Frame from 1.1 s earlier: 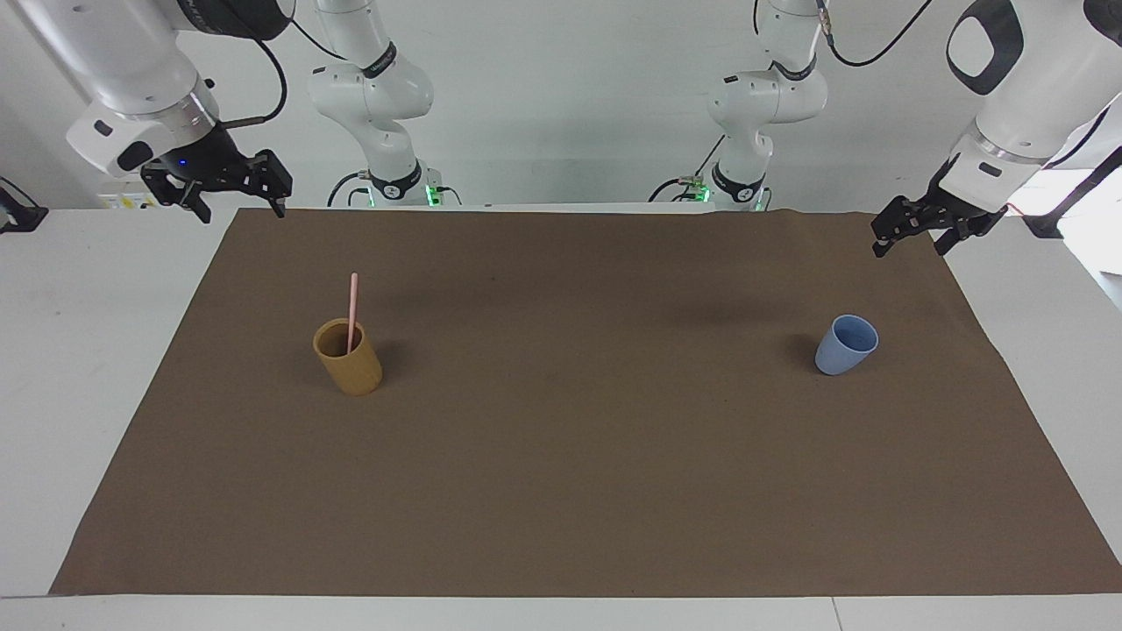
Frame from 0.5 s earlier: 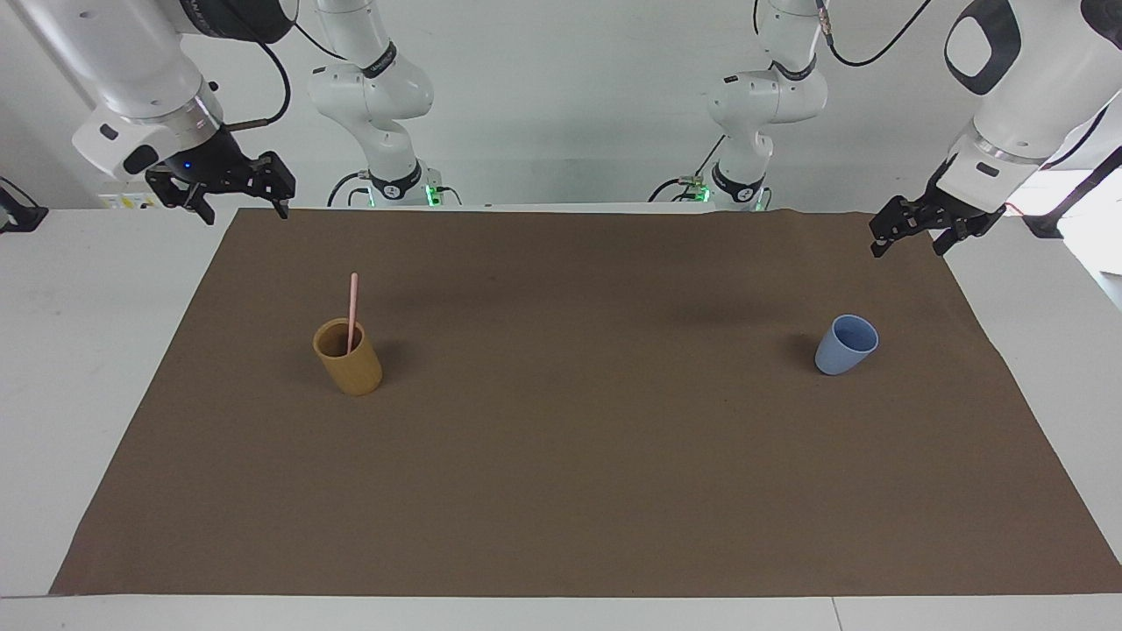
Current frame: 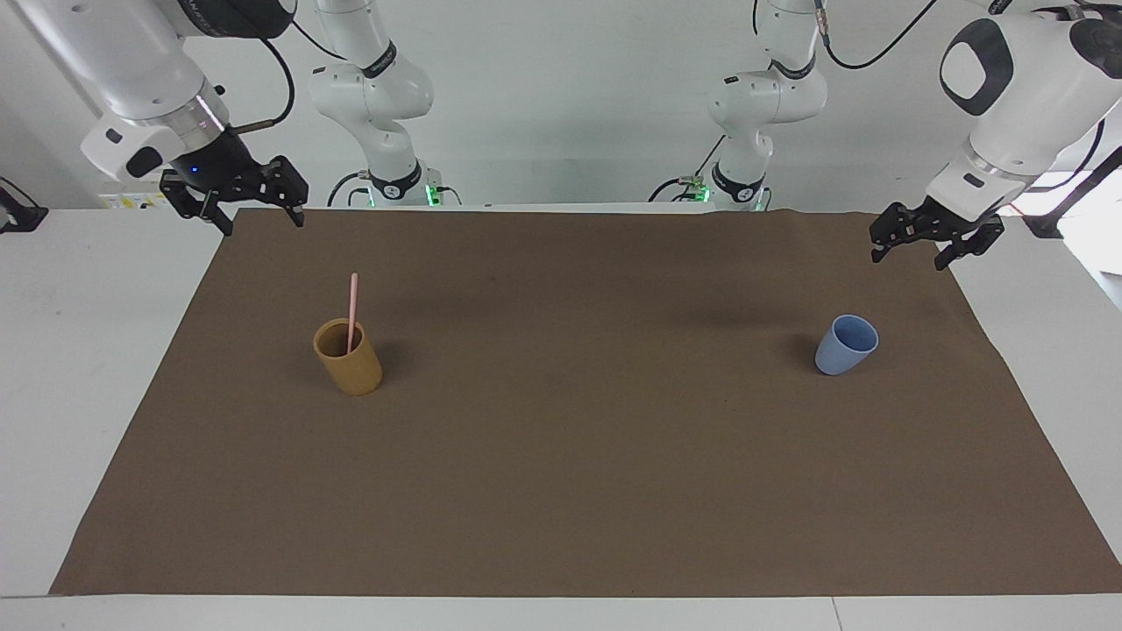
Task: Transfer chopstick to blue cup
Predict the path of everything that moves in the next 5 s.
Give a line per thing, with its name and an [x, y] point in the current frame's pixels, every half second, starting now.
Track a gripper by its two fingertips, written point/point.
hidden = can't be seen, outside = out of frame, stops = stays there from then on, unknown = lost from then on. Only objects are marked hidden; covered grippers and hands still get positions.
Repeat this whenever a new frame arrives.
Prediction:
pink chopstick: [351, 328] [351, 328] [351, 328] [351, 328] [354, 330] [350, 326] [334, 286] [344, 257] [413, 265] [549, 266] [660, 268]
blue cup: [847, 345] [847, 345] [847, 345] [847, 345] [838, 347] [778, 345] [685, 338] [657, 335] stops
robot's left gripper: [880, 257]/[939, 264] [887, 286]/[942, 286] [858, 337]/[902, 328] [855, 340]/[893, 332] [860, 339]/[874, 336] [806, 343]/[808, 343] [689, 324]/[691, 323] [665, 331]/[684, 327] [666, 291]/[713, 279] [845, 256]/[893, 243] [904, 253]/[958, 249]
robot's right gripper: [232, 231]/[298, 223] [303, 295]/[360, 293] [328, 303]/[378, 305] [339, 293]/[377, 294] [343, 291]/[362, 292] [347, 289]/[351, 289] [317, 234]/[322, 234] [329, 193]/[334, 193] [391, 203]/[396, 202] [552, 205]/[557, 204] [665, 212]/[669, 212]

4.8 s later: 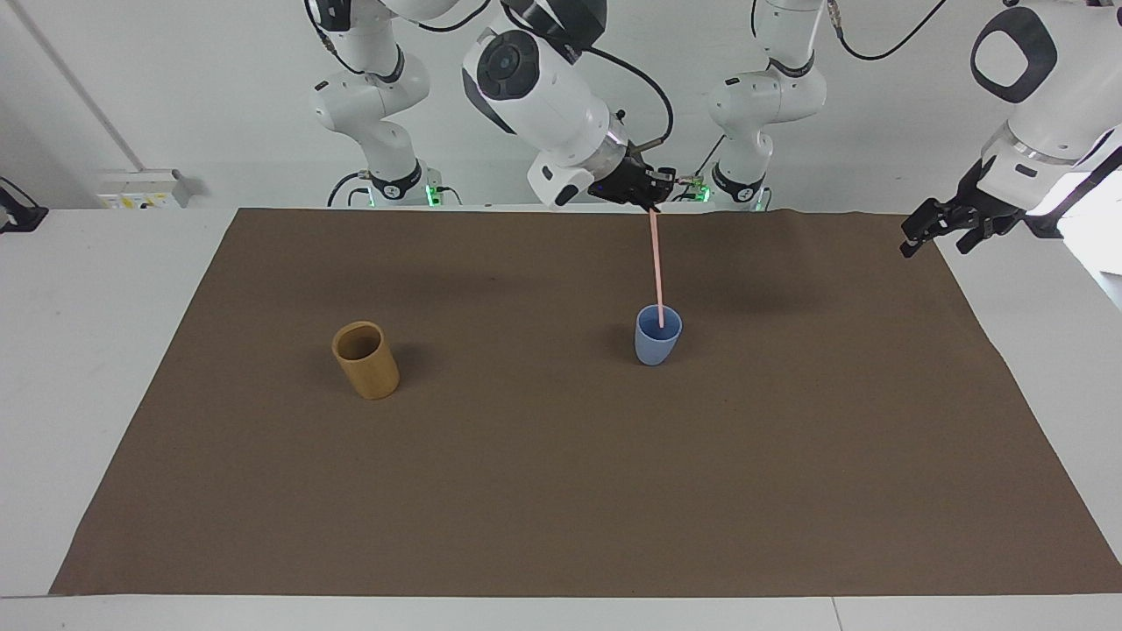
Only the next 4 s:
pink chopstick: [657, 265] [664, 276] [657, 286] [653, 296] [656, 302] stops
robot's left gripper: [910, 251]/[963, 247] [887, 253]/[944, 252] [864, 255]/[920, 252] [873, 253]/[927, 249] [893, 254]/[950, 251] [890, 251]/[945, 246] stops
robot's right gripper: [648, 207]/[653, 207] [671, 216]/[675, 217] [665, 228]/[669, 229] [660, 234]/[676, 240] [599, 246]/[646, 253] [340, 285]/[397, 285] [221, 226]/[290, 230] [201, 221]/[268, 225] [218, 216]/[286, 218]

